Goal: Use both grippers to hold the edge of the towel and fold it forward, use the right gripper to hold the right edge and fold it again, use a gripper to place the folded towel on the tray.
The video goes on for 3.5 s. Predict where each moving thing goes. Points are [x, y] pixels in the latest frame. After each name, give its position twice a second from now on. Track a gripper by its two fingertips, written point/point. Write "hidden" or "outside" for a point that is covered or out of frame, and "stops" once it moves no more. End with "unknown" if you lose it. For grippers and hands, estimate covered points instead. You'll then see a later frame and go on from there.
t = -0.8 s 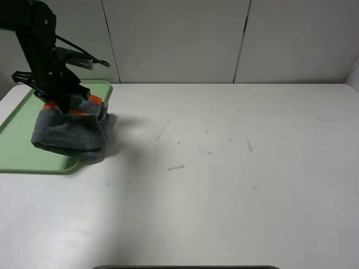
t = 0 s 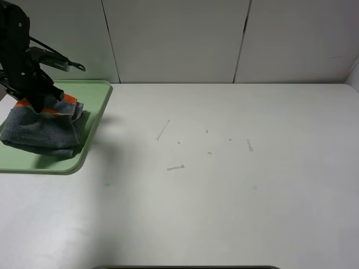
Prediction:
black robot gripper: [39, 113]/[35, 109] [54, 115]/[13, 102] [46, 111]/[7, 98] [25, 115]/[3, 103] [8, 118]/[0, 106] outside outside outside

